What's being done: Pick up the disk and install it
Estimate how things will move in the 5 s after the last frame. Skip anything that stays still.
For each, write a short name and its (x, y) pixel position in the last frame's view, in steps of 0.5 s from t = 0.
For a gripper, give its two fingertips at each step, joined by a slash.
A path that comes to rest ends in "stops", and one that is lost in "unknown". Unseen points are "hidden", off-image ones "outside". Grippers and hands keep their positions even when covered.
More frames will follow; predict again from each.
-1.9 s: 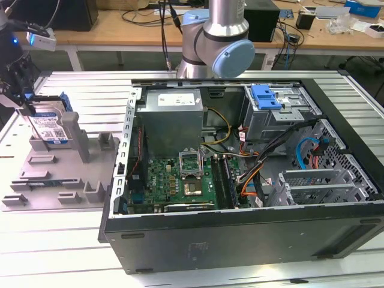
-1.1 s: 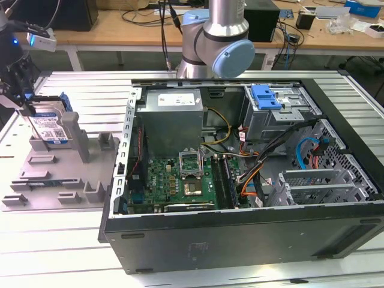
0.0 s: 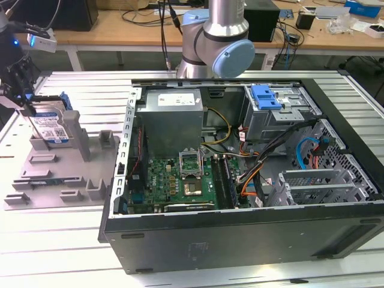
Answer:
hard disk in blue caddy: (53, 121) (53, 121) (53, 120) (52, 118) (51, 116) (48, 111) (44, 106) (41, 101) (38, 95) (35, 89) (31, 81)
gripper: (37, 110)/(34, 118) (37, 110)/(34, 118) (37, 109)/(33, 117) (36, 108)/(32, 116) (35, 105)/(31, 113) (32, 100)/(28, 109) (28, 94)/(24, 102) (24, 86)/(19, 94) (20, 79)/(15, 87) (17, 73)/(11, 81) (12, 64)/(6, 72)

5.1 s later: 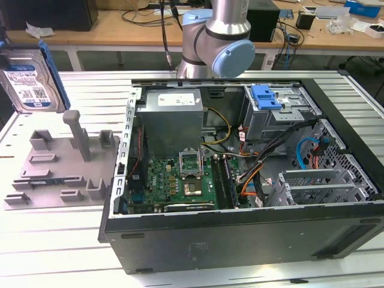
hard disk in blue caddy: (31, 80) (28, 72) (24, 64) (20, 54) (16, 44) (24, 45) (32, 46) (40, 47) (49, 47) (62, 50) (76, 53)
gripper: (11, 63)/(6, 71) (7, 56)/(1, 63) (0, 44)/outside outside outside outside outside (12, 25)/(6, 33) (27, 26)/(21, 34) (42, 29)/(37, 37) (54, 31)/(50, 39)

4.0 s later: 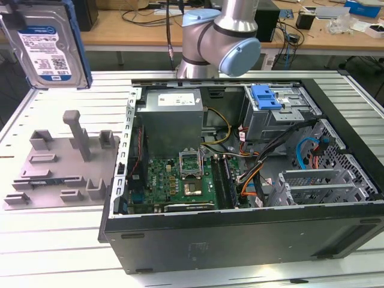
hard disk in blue caddy: (49, 47) (62, 50) (76, 53) (90, 56) (103, 58) (121, 62) (140, 66) (161, 70) (179, 76) (200, 82) (219, 87)
gripper: (27, 26)/(21, 34) (42, 29)/(37, 37) (54, 31)/(50, 39) (68, 34)/(64, 42) (89, 37)/(86, 46) (109, 41)/(107, 50) (130, 45)/(129, 55) (149, 51)/(149, 61) (165, 55)/(166, 66) (184, 61)/(186, 72) (203, 66)/(206, 77)

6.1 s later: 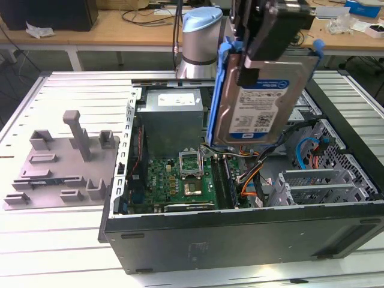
hard disk in blue caddy: (260, 100) (262, 101) (263, 101) (264, 101) (265, 102) (266, 102) (270, 105) (275, 110) (290, 111) (305, 113) (320, 115)
gripper: (242, 76)/(248, 89) (244, 77)/(250, 90) (245, 77)/(251, 90) (246, 77)/(251, 90) (246, 77)/(252, 90) (247, 77)/(253, 90) (252, 80)/(258, 94) (258, 85)/(265, 99) (270, 90)/(278, 105) (284, 91)/(293, 105) (299, 91)/(308, 105)

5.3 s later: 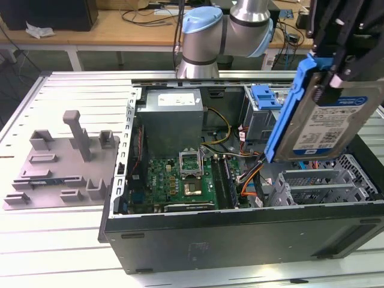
hard disk in blue caddy: (329, 116) (342, 116) (350, 118) (352, 119) (353, 121) (354, 121) (355, 121) stops
gripper: (313, 91)/(323, 105) (324, 91)/(335, 106) (331, 92)/(343, 107) (333, 94)/(344, 109) (336, 95)/(346, 110) (339, 95)/(350, 110) stops

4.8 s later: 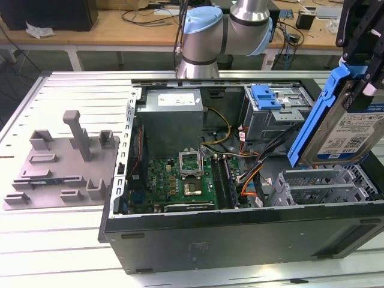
hard disk in blue caddy: (357, 122) (358, 122) (361, 122) (361, 122) (360, 122) (359, 124) (359, 126) (358, 127) (357, 129) (356, 131) (354, 134)
gripper: (338, 96)/(350, 111) (339, 96)/(351, 111) (342, 96)/(354, 111) (341, 96)/(353, 111) (340, 98)/(352, 112) (342, 99)/(354, 113) (341, 101)/(352, 115) (340, 103)/(351, 117) (339, 105)/(350, 119) (337, 107)/(348, 121) (336, 108)/(347, 123)

